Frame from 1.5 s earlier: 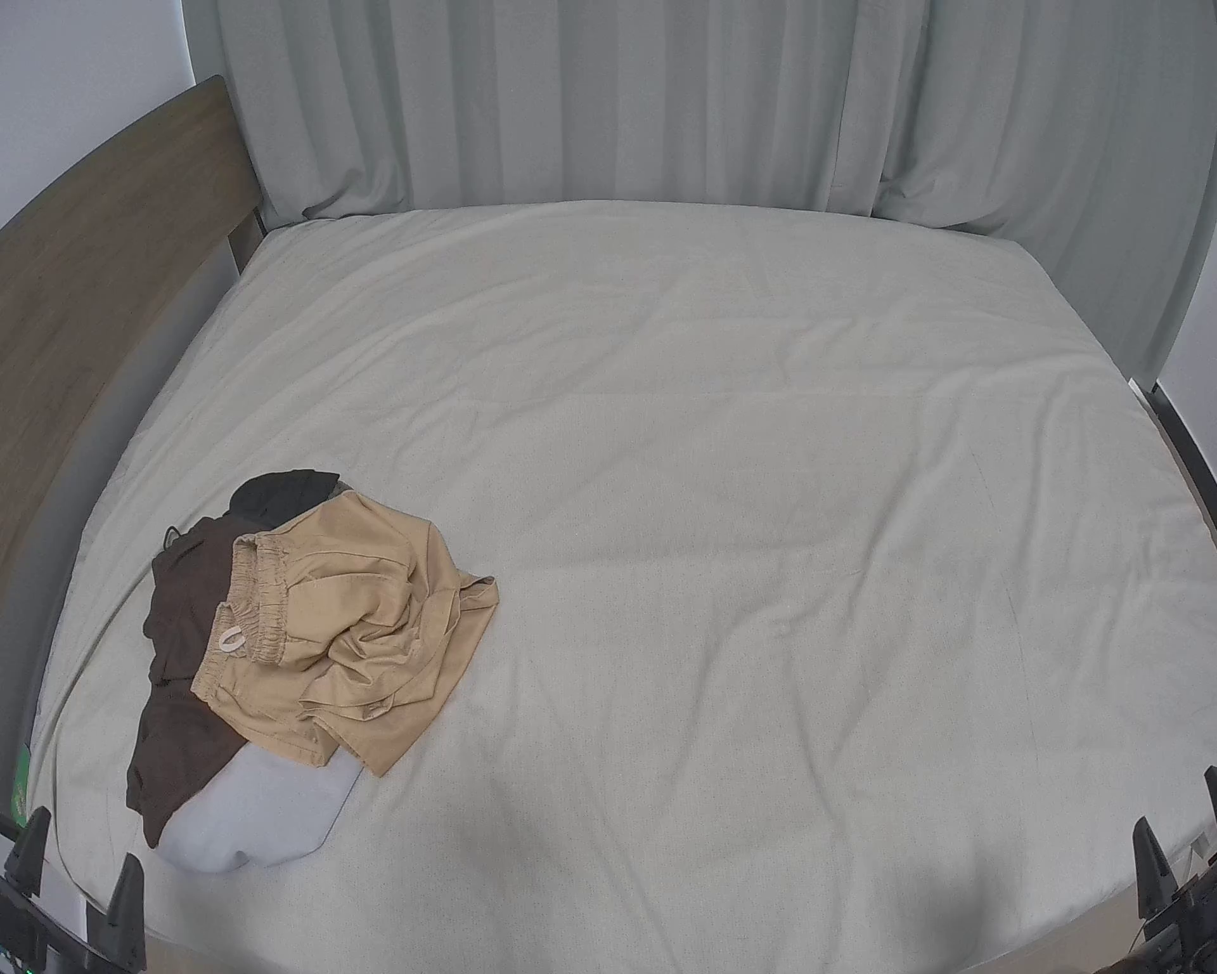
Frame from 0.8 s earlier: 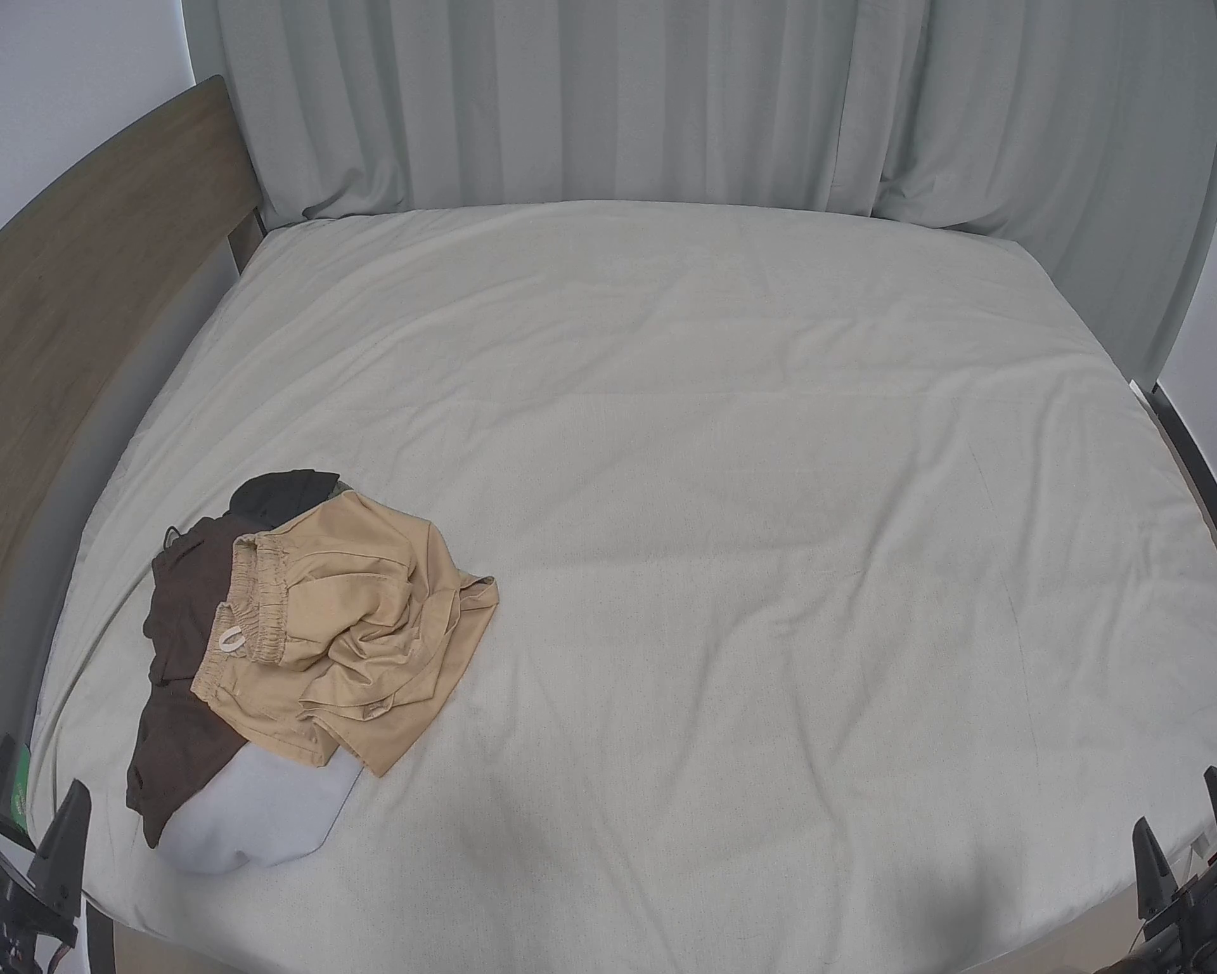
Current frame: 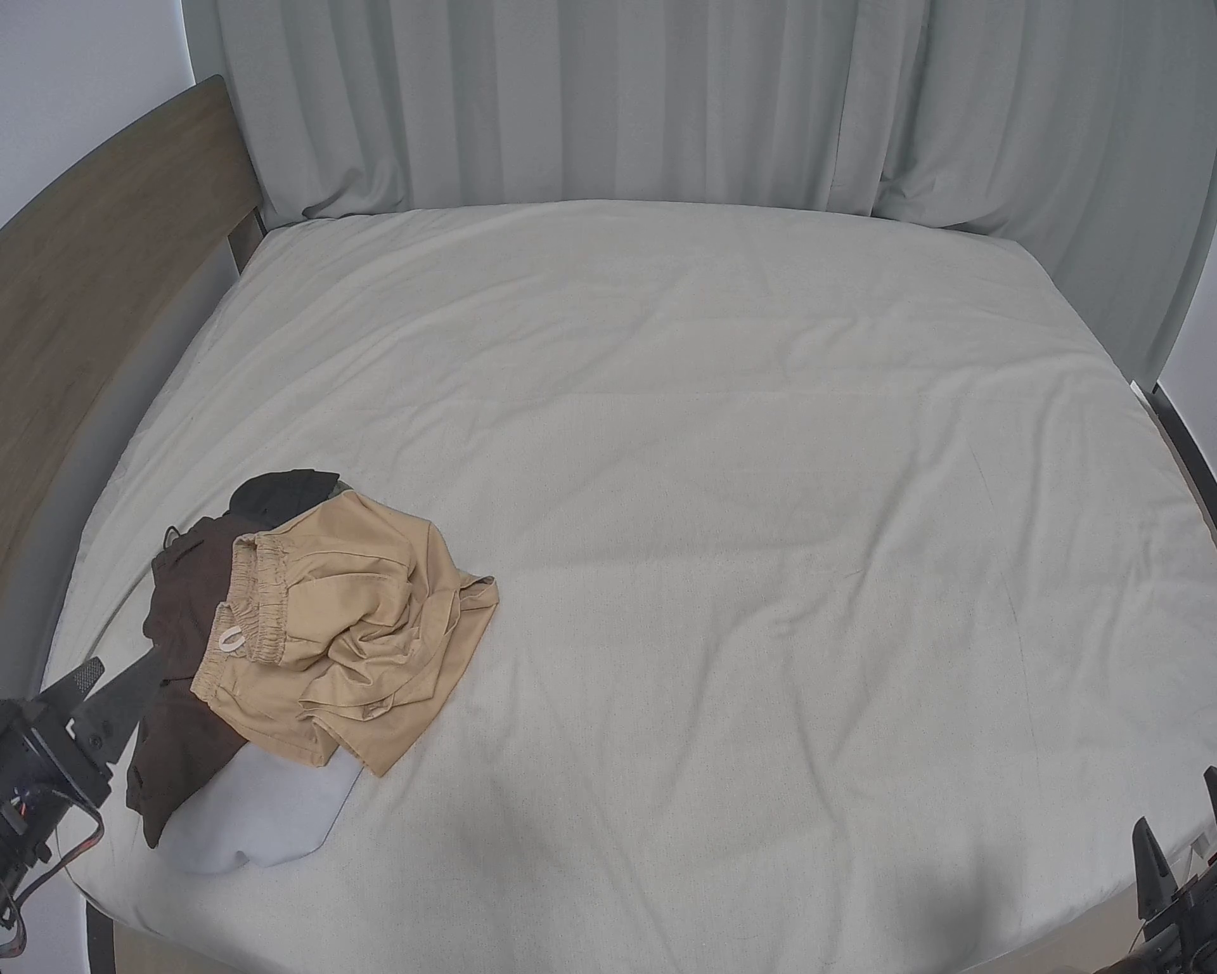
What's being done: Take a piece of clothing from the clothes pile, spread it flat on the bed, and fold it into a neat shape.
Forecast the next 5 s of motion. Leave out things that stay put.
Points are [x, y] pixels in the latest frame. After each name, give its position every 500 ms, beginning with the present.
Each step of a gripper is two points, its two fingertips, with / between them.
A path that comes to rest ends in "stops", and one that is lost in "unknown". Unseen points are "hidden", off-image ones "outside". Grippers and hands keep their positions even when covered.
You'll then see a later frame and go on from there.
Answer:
robot's left gripper: [101, 666]/[161, 659] [141, 636]/[200, 619] [186, 627]/[246, 607] [212, 603]/[268, 582] [236, 602]/[289, 578] [266, 595]/[316, 567] [293, 590]/[341, 558] [302, 595]/[353, 568] [322, 581]/[329, 577] [331, 587]/[334, 586] [355, 580]/[359, 579]

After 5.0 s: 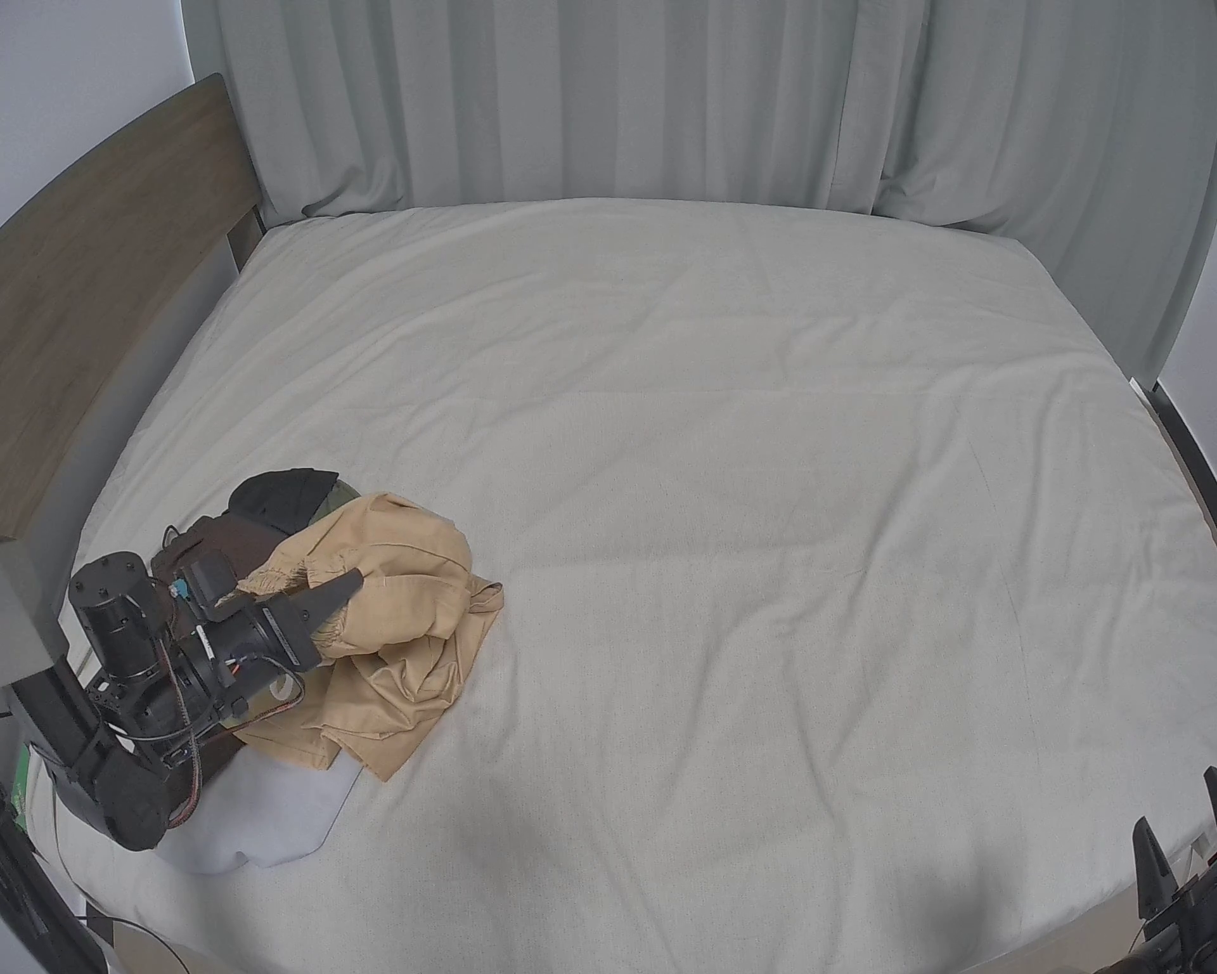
tan drawstring shorts: [363, 632] [377, 630] [392, 628] [418, 623] [457, 583] [493, 594] [546, 649] [782, 689] [760, 675] [728, 680] [689, 698]
robot's left gripper: [355, 580]/[359, 579] [346, 543]/[349, 542] [353, 495]/[356, 492] [356, 413]/[358, 407] [336, 291]/[335, 282] [376, 362]/[377, 354] [625, 528]/[631, 523] [996, 545]/[1004, 542] [812, 346]/[817, 339] [640, 536]/[645, 533] [529, 559]/[534, 558]

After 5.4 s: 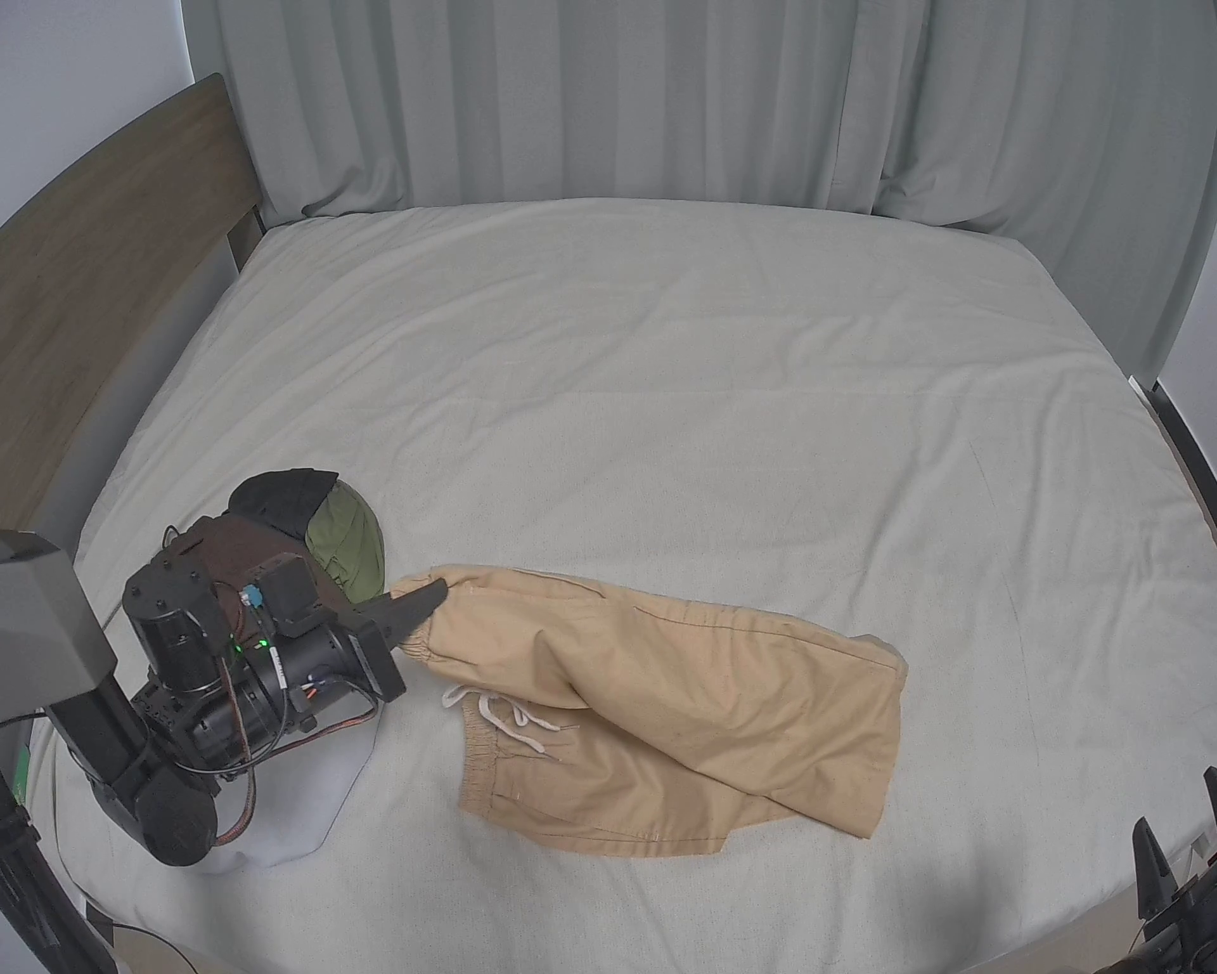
tan drawstring shorts: [658, 712] [650, 717] [642, 723] stops
robot's left gripper: [439, 588]/[443, 589] [401, 598]/[405, 599] [408, 628]/[412, 629] stops
robot's right gripper: [1143, 818]/[1209, 770] [1142, 819]/[1208, 770] [1140, 822]/[1207, 770] [1150, 812]/[1216, 757] [1186, 765]/outside [1128, 777]/[1187, 692] [1059, 790]/[1103, 694] [994, 732]/[1031, 652] [946, 688]/[984, 650] [912, 657]/[951, 648] [885, 675]/[927, 674]

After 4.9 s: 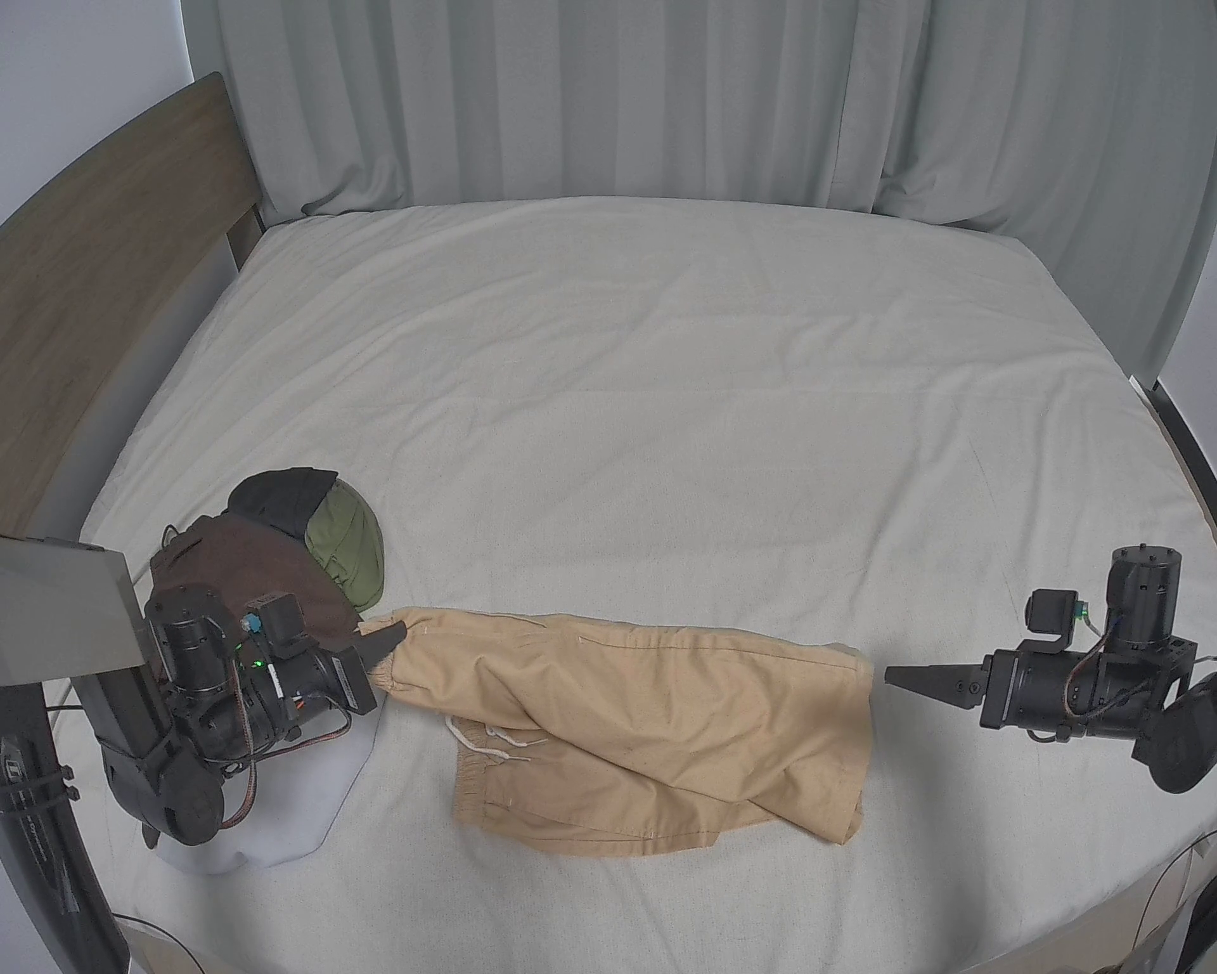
tan drawstring shorts: [635, 725] [635, 725] [635, 725] [635, 725] [636, 725] [637, 725] [637, 725] [638, 723] [640, 717] [633, 689] [618, 663]
robot's left gripper: [399, 629]/[404, 630] [399, 629]/[404, 630] [399, 628]/[403, 629] [398, 628]/[403, 629] [399, 628]/[403, 629] [401, 629]/[406, 630] [402, 630]/[406, 631] [403, 630]/[407, 631] [401, 614]/[405, 614] [386, 559]/[390, 559] [359, 519]/[363, 519]
robot's right gripper: [889, 670]/[931, 667] [869, 661]/[911, 668] [848, 656]/[887, 671] [815, 676]/[855, 693] [832, 658]/[866, 672] [833, 654]/[863, 665] [799, 653]/[831, 663] [813, 660]/[815, 660] [818, 635]/[820, 635] [820, 581]/[822, 581] [828, 534]/[830, 534]

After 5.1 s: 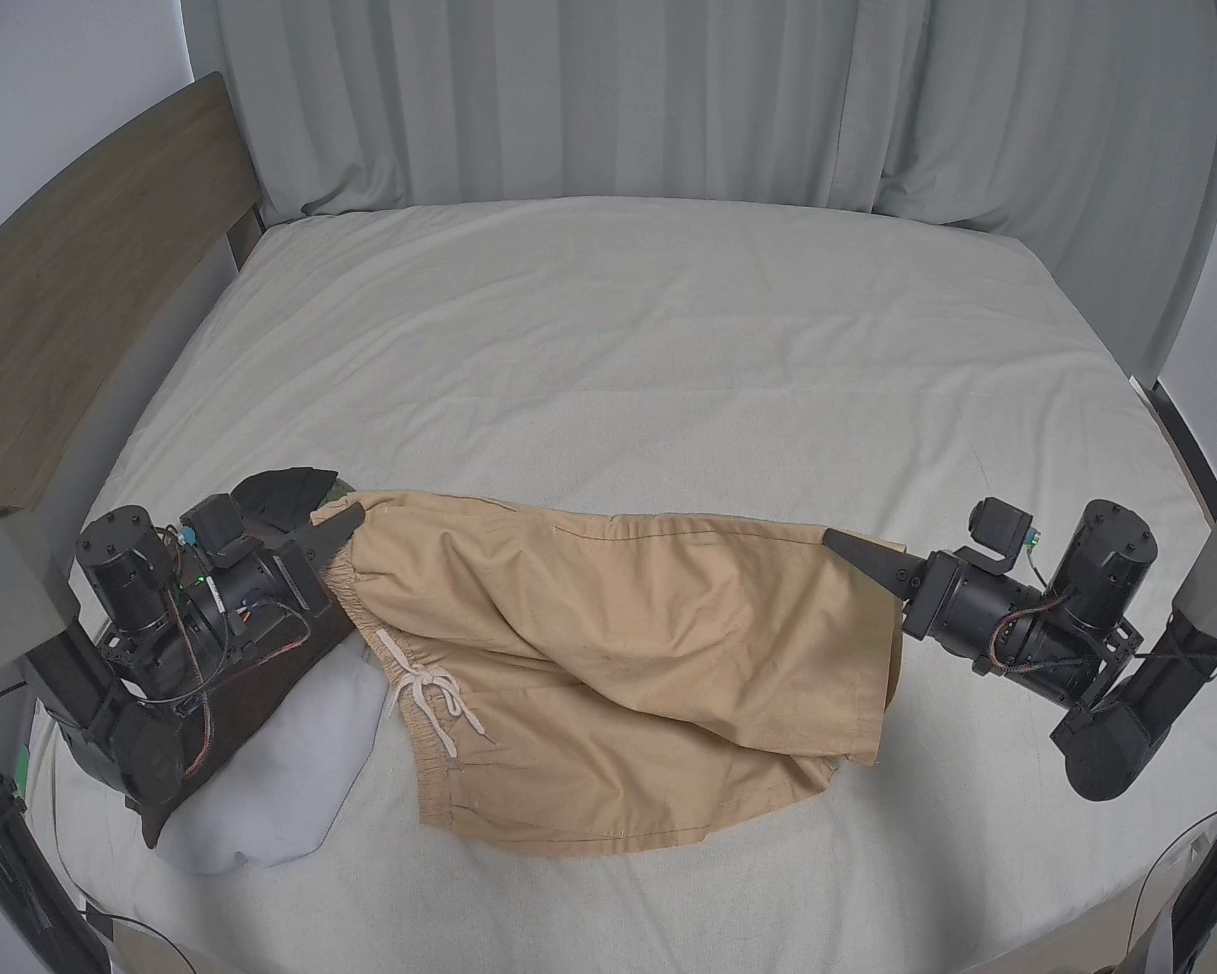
tan drawstring shorts: [614, 658] [617, 649] [621, 639] [623, 635] [624, 635] [625, 635] [623, 635] [620, 622] [620, 606] stops
robot's left gripper: [355, 513]/[359, 513] [349, 499]/[353, 498] [347, 492]/[351, 491] [349, 495]/[353, 495] [350, 499]/[354, 498] [350, 499]/[354, 499] [363, 506]/[367, 506] [373, 482]/[377, 482] [380, 453]/[385, 452] [397, 444]/[401, 443] [403, 447]/[407, 446]
robot's right gripper: [828, 532]/[830, 532] [836, 506]/[838, 507] [862, 487]/[863, 487] [878, 477]/[879, 477] [886, 477]/[888, 477] [893, 474]/[894, 475] [870, 473]/[872, 473] [857, 428]/[859, 429] [845, 412]/[847, 413] [832, 394]/[834, 395] [824, 399]/[826, 400]

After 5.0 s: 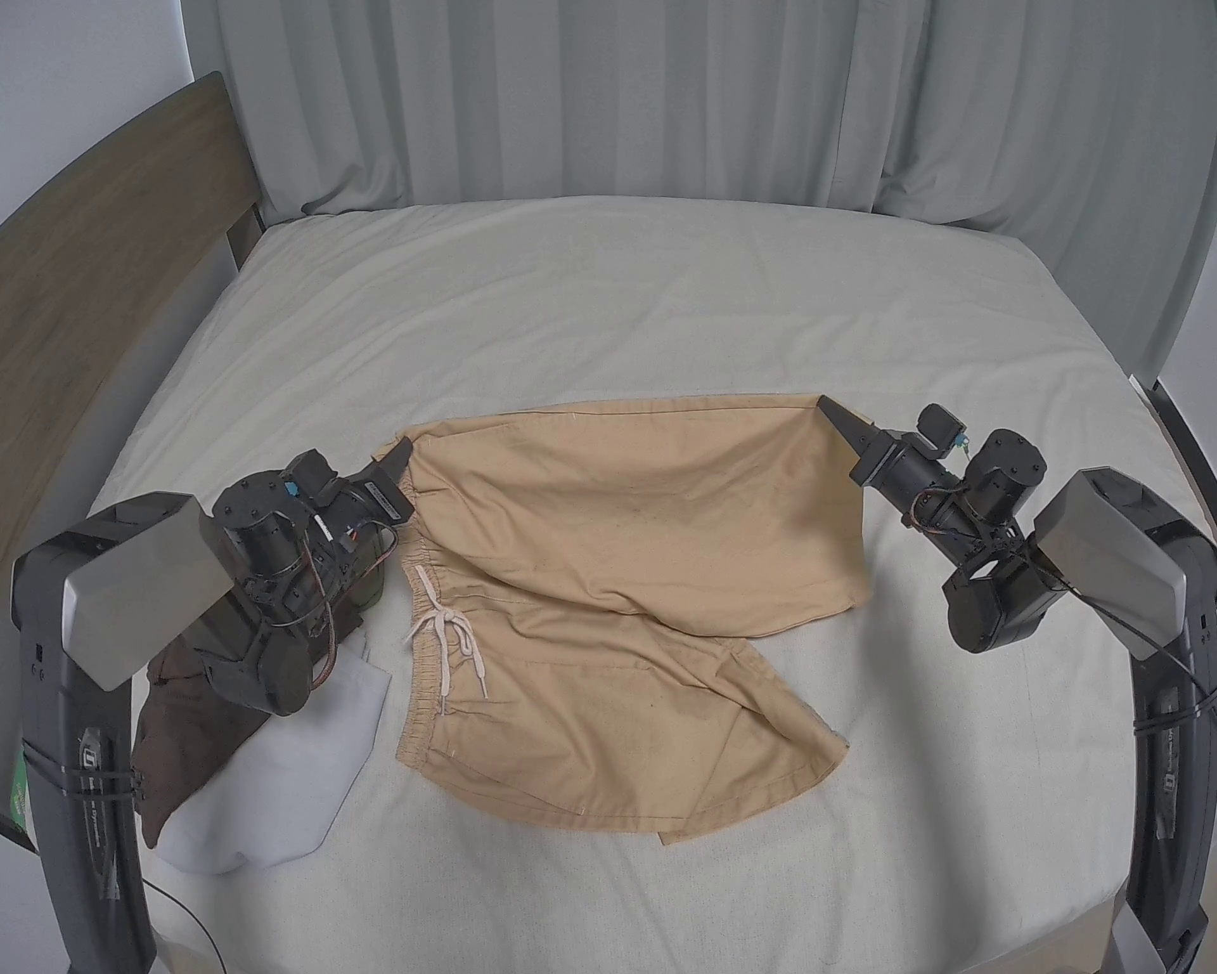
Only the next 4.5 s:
tan drawstring shorts: [624, 601] [624, 601] [610, 639] stops
robot's left gripper: [403, 447]/[407, 446] [406, 452]/[410, 450] [394, 474]/[451, 450] [390, 515]/[447, 490] [349, 531]/[402, 517] [330, 526]/[383, 523] [352, 590]/[417, 651] [364, 621]/[426, 682] stops
robot's right gripper: [824, 399]/[826, 400] [822, 401]/[824, 401] [813, 396]/[849, 403] [836, 424]/[872, 435] [875, 456]/[910, 469] [887, 473]/[918, 483] [872, 506]/[905, 516] [849, 599]/[887, 606] [831, 665]/[872, 672] [818, 731]/[863, 739]

